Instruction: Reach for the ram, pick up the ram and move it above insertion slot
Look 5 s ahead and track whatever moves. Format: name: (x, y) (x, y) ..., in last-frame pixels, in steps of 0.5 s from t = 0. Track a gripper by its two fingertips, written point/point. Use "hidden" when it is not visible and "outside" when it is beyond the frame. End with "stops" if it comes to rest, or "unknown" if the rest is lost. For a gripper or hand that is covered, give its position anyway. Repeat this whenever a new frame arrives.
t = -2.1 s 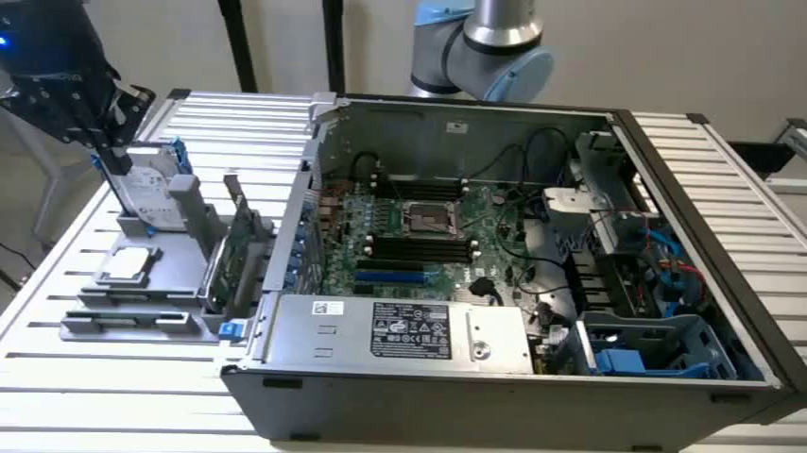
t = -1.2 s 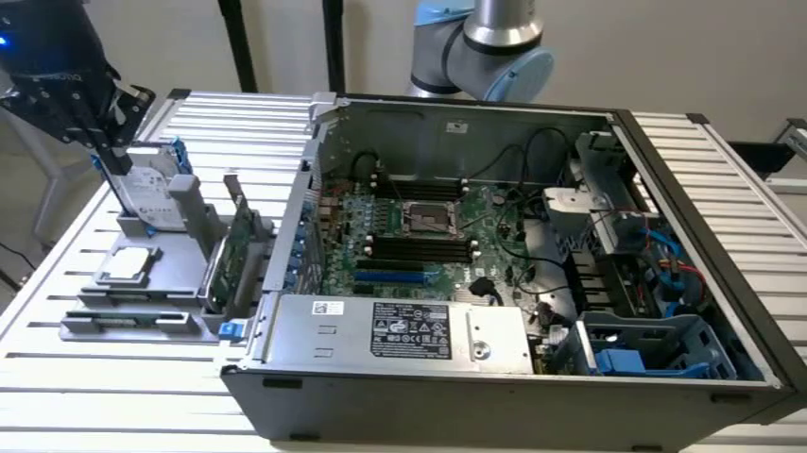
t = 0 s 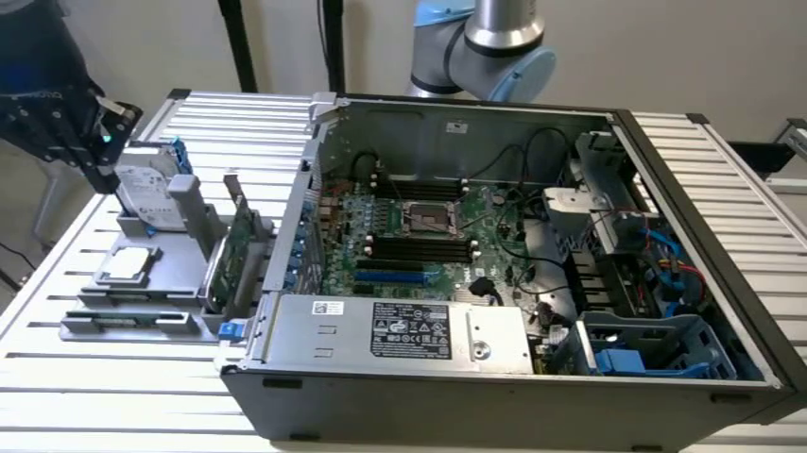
gripper: (114, 185)/(114, 185) (101, 201)/(100, 201) (84, 216)/(83, 216) (69, 220)/(68, 220) stops

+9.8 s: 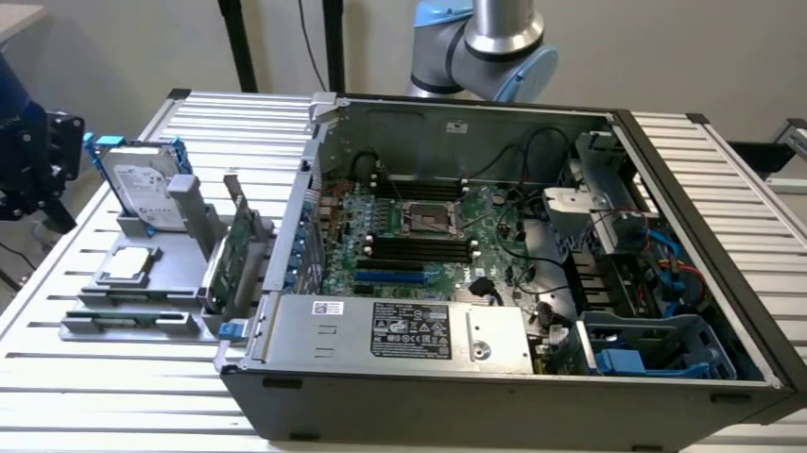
gripper: (65, 228)/(65, 228) (67, 229)/(66, 230) (68, 231)/(67, 231) (69, 232)/(68, 233) (70, 233)/(70, 234) (76, 234)/(75, 234) (90, 230)/(81, 247) (95, 233)/(85, 255) (99, 240)/(89, 262) (102, 246)/(94, 268) (106, 252)/(98, 274)

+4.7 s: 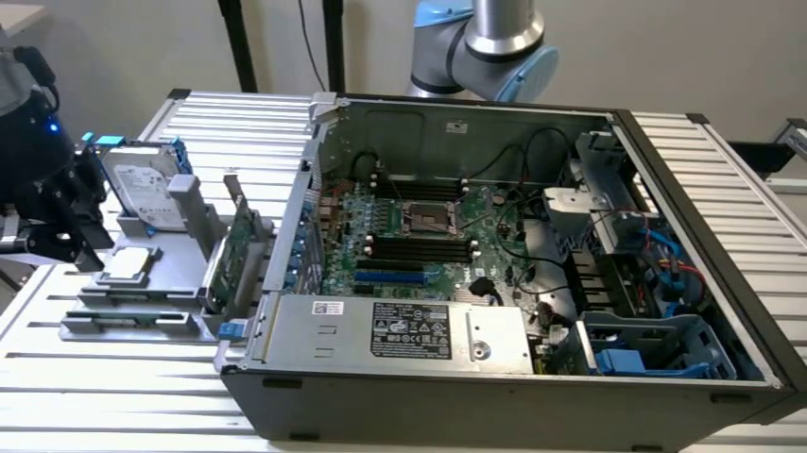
gripper: (104, 248)/(95, 270) (108, 254)/(100, 276) (113, 260)/(105, 281) (117, 265)/(109, 286) (121, 270)/(113, 292) (124, 275)/(116, 297) (127, 281)/(119, 302) (130, 287)/(121, 308) (132, 294)/(123, 315) (134, 300)/(125, 322) (137, 305)/(128, 327)

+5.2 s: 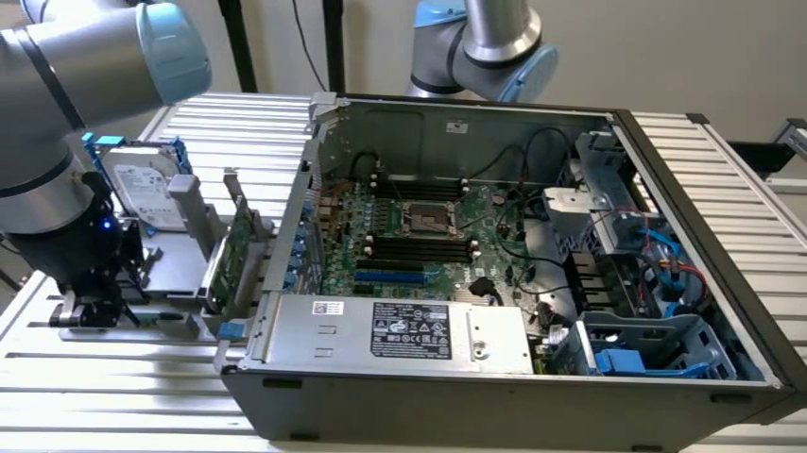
green RAM stick: (129, 321) (129, 321) (129, 321) (128, 320) (126, 318) (119, 307) (113, 297) (107, 286) (102, 273) (98, 259) (98, 244)
gripper: (138, 307)/(129, 328) (141, 311)/(132, 332) (140, 316)/(135, 331) (138, 322)/(137, 325) (137, 320)/(136, 323) (130, 311)/(129, 314) (123, 300)/(122, 303) (120, 288)/(118, 291) (118, 275)/(117, 278) (117, 261)/(116, 264) (117, 246)/(116, 249)

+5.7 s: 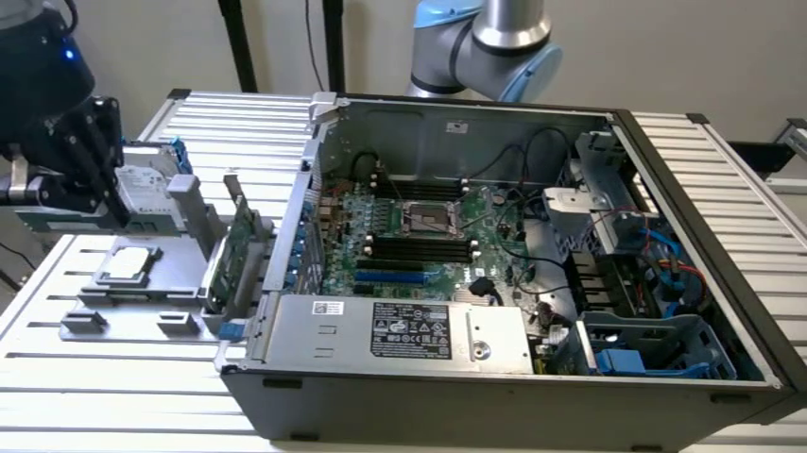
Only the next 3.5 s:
green RAM stick: (98, 223) (115, 212) (128, 206) (143, 199) (161, 195) (178, 192) (195, 188) (212, 184)
gripper: (126, 222)/(124, 225) (141, 211)/(140, 214) (157, 203)/(156, 206) (175, 198)/(174, 200) (194, 193)/(193, 196) (212, 189)/(211, 192) (229, 185)/(229, 188) (246, 181)/(246, 184)

